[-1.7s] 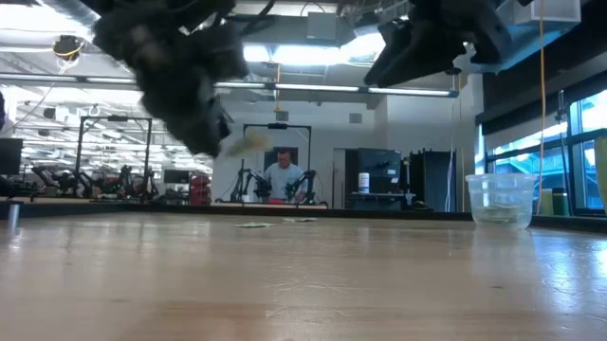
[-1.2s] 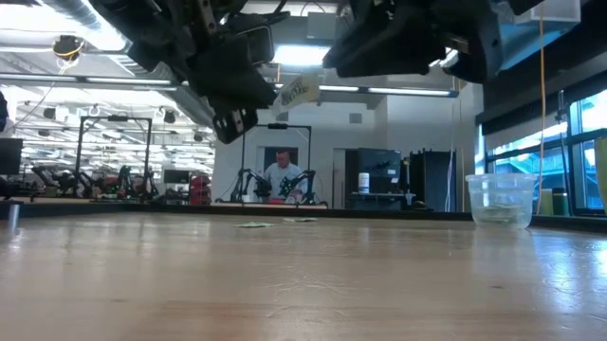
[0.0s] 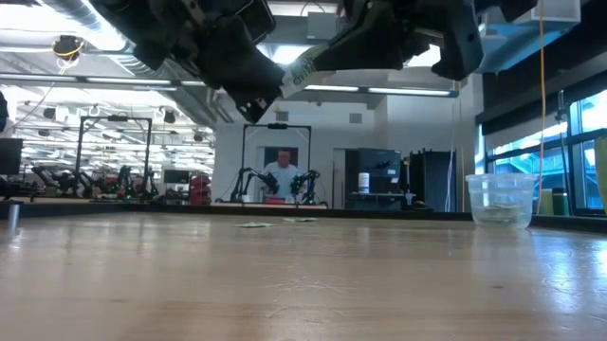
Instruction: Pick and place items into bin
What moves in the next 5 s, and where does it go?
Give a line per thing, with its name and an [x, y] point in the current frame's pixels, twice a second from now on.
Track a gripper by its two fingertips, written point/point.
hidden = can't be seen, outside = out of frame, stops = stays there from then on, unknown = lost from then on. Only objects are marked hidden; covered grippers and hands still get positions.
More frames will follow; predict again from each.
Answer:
small pale green packet: [305, 71] [364, 104] [462, 136] [494, 162] [505, 187] [503, 203] stops
robot's left gripper: [289, 87]/[286, 80] [272, 147]/[267, 142] [267, 158]/[262, 156] [265, 159]/[260, 157] [264, 159]/[260, 157] [264, 159]/[260, 157] [264, 159]/[260, 157] [265, 159]/[260, 157] [265, 159]/[260, 157] [266, 158]/[261, 157] [275, 149]/[271, 148]
robot's right gripper: [316, 64]/[315, 64] [365, 90]/[365, 89] [466, 129]/[466, 129] [501, 159]/[502, 159] [504, 167]/[505, 165] stops

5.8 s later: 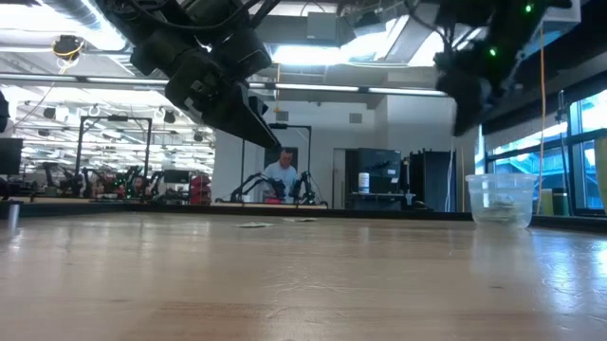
small pale green packet: [253, 224] [253, 224] [253, 224] [255, 224] [257, 224] [259, 224] [266, 204] [281, 167] [295, 130] [294, 120] [295, 115]
robot's left gripper: [277, 147]/[273, 146] [277, 147]/[273, 146] [275, 149]/[271, 148] [255, 173]/[252, 174] [246, 194]/[246, 195] [245, 227]/[245, 229] [241, 233]/[241, 233] [277, 145]/[277, 145] [285, 128]/[285, 127] [282, 113]/[282, 113] [286, 107]/[285, 106]
robot's right gripper: [459, 138]/[463, 136] [395, 94]/[398, 95] [369, 94]/[372, 95] [355, 109]/[357, 109] [354, 116]/[356, 116] [355, 117]/[356, 117] [357, 119]/[358, 119] [344, 112]/[340, 108] [317, 115]/[313, 110] [310, 126]/[307, 120] [308, 123]/[307, 121]

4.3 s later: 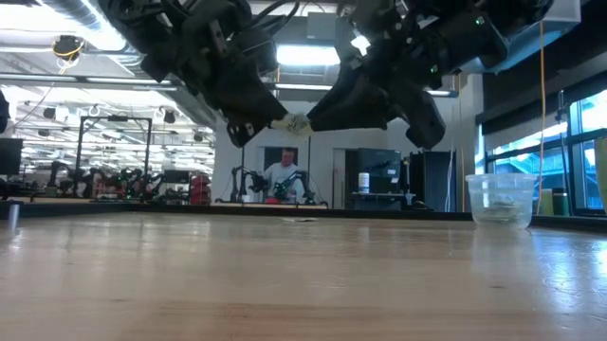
small pale green packet: [293, 124] [295, 115] [296, 115] [329, 101] [390, 130] [452, 160] [501, 184] [501, 192] [501, 200] stops
robot's left gripper: [285, 119]/[285, 118] [286, 107]/[286, 106] [289, 112]/[287, 105] [278, 104]/[275, 96] [275, 116]/[272, 113] [273, 119]/[271, 115] [273, 119]/[271, 116] [279, 122]/[279, 120] [297, 184]/[300, 185] [289, 215]/[291, 217] [285, 223]/[286, 224]
robot's right gripper: [312, 128]/[308, 121] [309, 124]/[306, 120] [309, 124]/[309, 124] [343, 114]/[343, 114] [440, 115]/[440, 115] [498, 152]/[498, 152] [522, 174]/[522, 174] [515, 175]/[521, 172] [469, 157]/[476, 156] [468, 157]/[474, 155] [465, 157]/[471, 155]

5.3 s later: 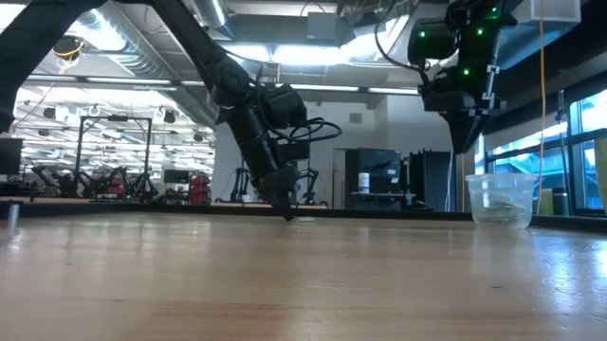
small pale green packet: [300, 219] [313, 171] [326, 123] [337, 97] [344, 84] [370, 81] [412, 84] [470, 111] [498, 152] [504, 176] [505, 193]
robot's left gripper: [285, 222]/[285, 222] [303, 172]/[303, 172] [313, 115]/[313, 115] [324, 100]/[324, 100] [331, 82]/[331, 82] [331, 91]/[329, 85] [315, 120]/[312, 113] [284, 121]/[281, 116] [275, 123]/[272, 119] stops
robot's right gripper: [458, 155]/[464, 153] [393, 102]/[391, 103] [364, 89]/[355, 85] [351, 91]/[342, 85] [350, 92]/[349, 91] [352, 94]/[351, 94] [399, 93]/[398, 93] [484, 120]/[484, 120] [509, 156]/[509, 156] [515, 171]/[516, 170] [511, 172]/[515, 169]

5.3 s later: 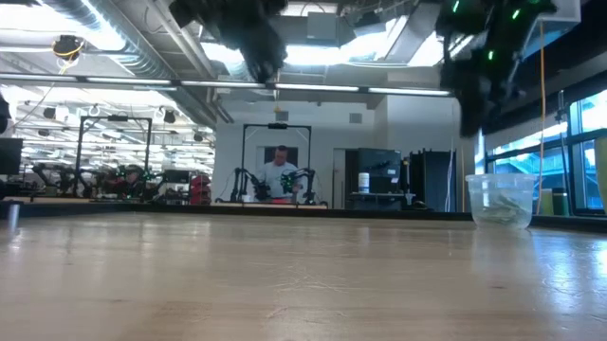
robot's left gripper: [286, 63]/[282, 55] [234, 8]/outside outside [171, 16]/[164, 6] [160, 25]/[153, 16] [164, 51]/[160, 43] [168, 85]/[167, 79] [167, 92]/[167, 87] [170, 106]/[170, 101] [171, 105]/[171, 99] [164, 111]/[167, 105]
robot's right gripper: [467, 143]/[473, 142] [439, 69]/[441, 74] [452, 49]/[448, 58] [474, 50]/[468, 59] [500, 33]/[491, 44] [499, 44]/[492, 54] [484, 65]/[479, 74] [480, 82]/[475, 89] stops

